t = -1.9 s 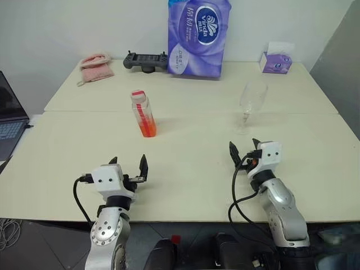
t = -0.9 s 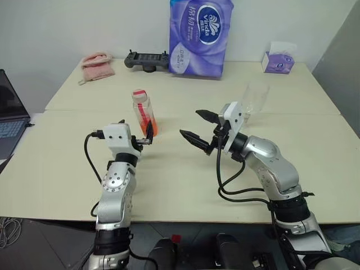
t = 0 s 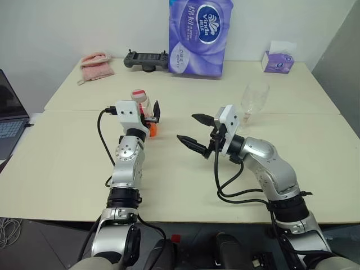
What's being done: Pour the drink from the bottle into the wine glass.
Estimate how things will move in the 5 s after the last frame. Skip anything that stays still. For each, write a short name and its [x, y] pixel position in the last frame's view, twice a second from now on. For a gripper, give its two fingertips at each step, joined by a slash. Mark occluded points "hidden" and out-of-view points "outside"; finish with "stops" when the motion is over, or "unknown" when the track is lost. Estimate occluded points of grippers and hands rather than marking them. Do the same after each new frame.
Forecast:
clear bottle with orange drink: [145, 114] [145, 114] [142, 112] [170, 126] [186, 137] [193, 143] [200, 147] [191, 140] [189, 137] [192, 137] [194, 137]
white bottle cap with red stripe: [138, 96] [138, 96] [137, 94] [165, 106] [182, 117] [192, 123] [202, 127] [191, 119] [189, 116] [191, 116] [192, 117]
left gripper: [132, 101]/[157, 100] [132, 100]/[156, 98] [133, 99]/[149, 98] [160, 111]/[176, 119] [177, 121]/[195, 132] [186, 125]/[205, 139] [193, 129]/[214, 145] [184, 122]/[202, 137] [182, 118]/[200, 133] [184, 118]/[202, 133] [186, 119]/[204, 134]
right gripper: [177, 136]/[191, 115] [177, 137]/[192, 117] [181, 137]/[196, 117] [178, 124]/[192, 104] [175, 121]/[190, 105] [185, 129]/[192, 112] [197, 139]/[196, 118] [188, 130]/[197, 105] [180, 120]/[199, 100] [180, 124]/[196, 104] [183, 133]/[191, 107]

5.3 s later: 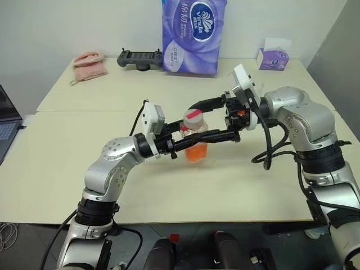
white bottle cap with red stripe: [193, 118] [191, 115] [189, 113] [190, 112] [190, 110] stops
left gripper: [187, 119]/[206, 135] [185, 118]/[203, 133] [183, 117]/[199, 131] [183, 116]/[200, 130] [184, 114]/[202, 127] stops
right gripper: [184, 138]/[188, 109] [182, 131]/[194, 106] [180, 123]/[203, 104] [180, 116]/[201, 106] [181, 114]/[194, 103] [182, 116]/[190, 100] [182, 120]/[186, 97] [182, 124]/[182, 94] [171, 115]/[180, 90] [177, 117]/[186, 94] [183, 120]/[190, 97]

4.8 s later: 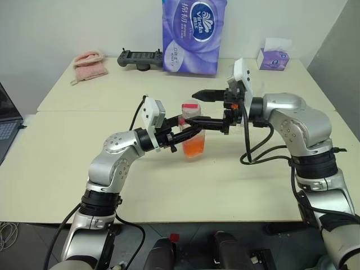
clear bottle with orange drink: [192, 131] [192, 131] [192, 132] [192, 132] [192, 132] [192, 132] [201, 137] [206, 139] [204, 142] [198, 141] [194, 132]
white bottle cap with red stripe: [191, 108] [191, 108] [191, 109] [191, 109] [191, 109] [191, 109] [202, 116] [208, 117] [217, 109] [224, 88] [254, 118]
left gripper: [184, 115]/[203, 127] [184, 115]/[203, 127] [184, 115]/[203, 127] [184, 115]/[203, 127] [184, 115]/[203, 127] [184, 115]/[203, 127] [193, 121]/[213, 135] [198, 122]/[218, 138] [197, 126]/[216, 141] [191, 125]/[210, 138] [186, 116]/[206, 128]
right gripper: [184, 120]/[192, 96] [180, 120]/[188, 98] [183, 103]/[186, 96] [189, 104]/[190, 98] [184, 112]/[188, 97] [183, 115]/[187, 100] [196, 123]/[195, 107] [205, 124]/[200, 108] [213, 117]/[208, 100] [220, 97]/[216, 78] [247, 120]/[252, 113]

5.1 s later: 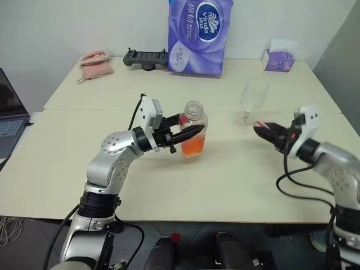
clear bottle with orange drink: [193, 130] [187, 121] [137, 110] [116, 115] [119, 120] stops
white bottle cap with red stripe: [262, 127] [271, 155] [272, 155] [276, 156] hidden hidden hidden hidden hidden hidden [271, 155]
clear wine glass: [246, 105] [246, 105] [246, 105] [246, 105] [246, 105] [246, 105] [246, 105] [246, 103] [223, 116] [201, 129] [188, 139]
left gripper: [184, 114]/[205, 125] [177, 107]/[197, 116] [123, 98]/[144, 99] [102, 104]/[121, 103] [101, 110]/[125, 113] [111, 131]/[133, 134] [161, 155]/[179, 167] [176, 142]/[193, 159] [163, 145]/[180, 161] [150, 148]/[167, 164] [140, 149]/[158, 165]
right gripper: [253, 127]/[261, 123] [265, 154]/[273, 151] [183, 149]/[197, 125] [164, 134]/[182, 116] [175, 134]/[193, 117] [201, 131]/[220, 119] [235, 123]/[253, 120] [239, 116]/[245, 114] [219, 130]/[224, 127] [198, 144]/[203, 140] [185, 156]/[192, 149]

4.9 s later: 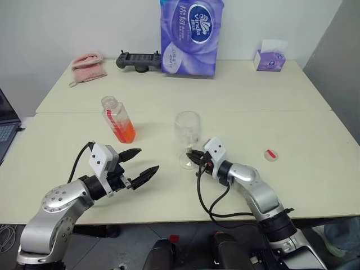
clear bottle with orange drink: [119, 120] [119, 120] [119, 120] [119, 120] [119, 120] [120, 119] [124, 110] [159, 92] [167, 93] [167, 93] [168, 89]
left gripper: [142, 150]/[159, 166] [133, 147]/[152, 161] [87, 131]/[116, 136] [96, 118]/[123, 121] [105, 105]/[131, 106] [109, 102]/[133, 103] [116, 95]/[137, 96] [162, 74]/[178, 90] [184, 82]/[186, 102] [187, 87]/[182, 108] [189, 86]/[183, 107]
right gripper: [186, 154]/[191, 150] [181, 164]/[197, 147] [227, 153]/[233, 127] [223, 139]/[229, 112] [219, 125]/[225, 97] [217, 123]/[224, 95] [222, 126]/[230, 98] [222, 144]/[233, 116] [220, 147]/[232, 121] [218, 153]/[228, 125] [217, 151]/[228, 124]

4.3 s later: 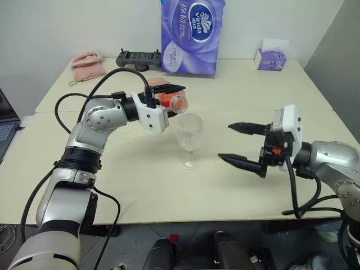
clear bottle with orange drink: [167, 94] [168, 91] [169, 87] [169, 84] [168, 82] [167, 81] [167, 90] [132, 101] [116, 117] [115, 120] [115, 120]
left gripper: [186, 88]/[182, 109] [188, 86]/[183, 107] [190, 85]/[183, 106] [192, 83]/[183, 105] [191, 82]/[182, 104] [190, 79]/[182, 102] [185, 77]/[188, 99] [128, 85]/[145, 89] [106, 100]/[126, 99] [101, 109]/[125, 110] [83, 106]/[111, 108]
right gripper: [218, 154]/[228, 126] [217, 152]/[228, 124] [217, 150]/[228, 123] [217, 148]/[229, 121] [216, 148]/[228, 121] [214, 148]/[226, 122] [214, 143]/[225, 116] [188, 108]/[203, 82] [175, 112]/[187, 86] [174, 115]/[186, 87] [182, 112]/[194, 85]

